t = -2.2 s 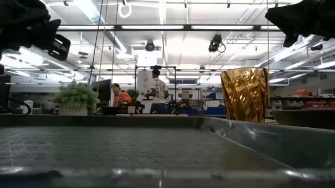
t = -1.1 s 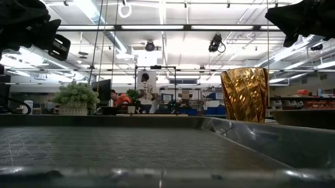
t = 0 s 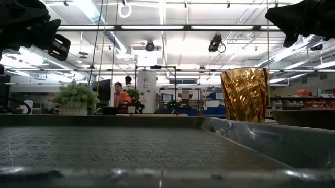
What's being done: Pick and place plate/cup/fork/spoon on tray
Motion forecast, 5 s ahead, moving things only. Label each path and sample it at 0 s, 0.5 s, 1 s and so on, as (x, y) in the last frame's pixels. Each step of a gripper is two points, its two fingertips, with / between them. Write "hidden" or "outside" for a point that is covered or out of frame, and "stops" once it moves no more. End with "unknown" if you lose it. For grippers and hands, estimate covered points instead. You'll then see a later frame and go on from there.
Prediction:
robot's right gripper: (267, 12)/(265, 16) (267, 12)/(265, 16) (267, 12)/(265, 16) (267, 12)/(265, 16) (267, 12)/(265, 16) (267, 12)/(265, 16) (265, 17)/(262, 21) (245, 42)/(245, 46) (235, 59)/(235, 64) (239, 69)/(237, 72) (240, 77)/(237, 80)

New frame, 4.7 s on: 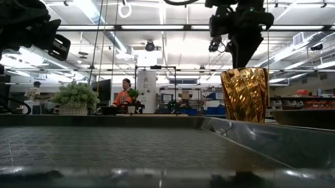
amber faceted cup: (245, 97) (245, 97) (248, 97) (221, 69) (197, 74) (188, 84) (187, 90) (186, 96) stops
robot's right gripper: (238, 72)/(236, 75) (242, 84)/(239, 86) (240, 86)/(240, 86) (218, 58)/(218, 58) (196, 62)/(196, 62) (186, 75)/(186, 76) (186, 75)/(185, 77) (184, 58)/(183, 61) (195, 14)/(194, 17) (232, 19)/(230, 23) (238, 15)/(235, 21)

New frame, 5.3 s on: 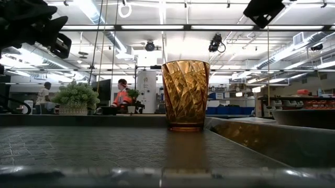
robot's left gripper: (66, 20)/(56, 12) (68, 27)/(59, 19) (86, 45)/(83, 39) (87, 59)/(85, 53) (89, 61)/(86, 55) (89, 61)/(86, 56) (88, 63)/(86, 57) stops
robot's right gripper: (251, 8)/(246, 15) outside/(244, 4) outside (230, 13)/(228, 20) (281, 94)/(280, 97) (293, 101)/(290, 105) (319, 110)/(313, 114) (332, 115)/(327, 117) (310, 108)/(307, 110) outside outside

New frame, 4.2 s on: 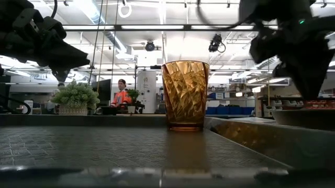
dark round plate: (320, 120) (320, 120) (320, 120) (319, 110) (315, 84) (292, 45) (229, 32) (144, 49) (105, 67) (90, 97) (92, 120)
robot's left gripper: (88, 63)/(86, 57) (87, 64)/(84, 59) (87, 64)/(84, 58) (87, 64)/(84, 58) (87, 64)/(84, 58) (88, 64)/(85, 59) (90, 57)/(87, 53) (91, 54)/(88, 49) (92, 50)/(89, 45) (92, 46)/(89, 41) (92, 50)/(89, 45)
robot's right gripper: (312, 97)/(308, 100) outside outside outside outside outside (309, 80)/(309, 81) (214, 97)/(215, 97) (203, 103)/(205, 103) (203, 97)/(209, 101) (227, 95)/(237, 102)

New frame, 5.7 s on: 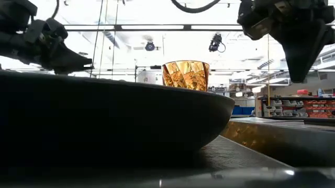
robot's left gripper: (92, 68)/(90, 64) (94, 84)/(94, 80) (108, 84)/(110, 81) (117, 97)/(120, 95) (132, 93)/(135, 92) (133, 92)/(137, 90) (132, 90)/(137, 86) (141, 88)/(146, 85) (152, 100)/(157, 98) (137, 108)/(142, 107) (132, 108)/(140, 108)
robot's right gripper: (295, 82)/(296, 83) (262, 72)/(262, 73) (228, 54)/(229, 54) (204, 34)/(204, 34) outside outside outside outside outside outside outside

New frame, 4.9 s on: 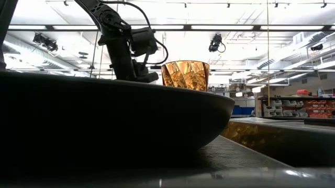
robot's left gripper: (133, 108)/(140, 108) (129, 117)/(138, 117) (130, 119)/(136, 119) (130, 123)/(133, 122) (131, 123)/(132, 123) (137, 108)/(137, 108) (120, 97)/(121, 97) (93, 92)/(93, 91) (42, 87)/(43, 87) outside outside

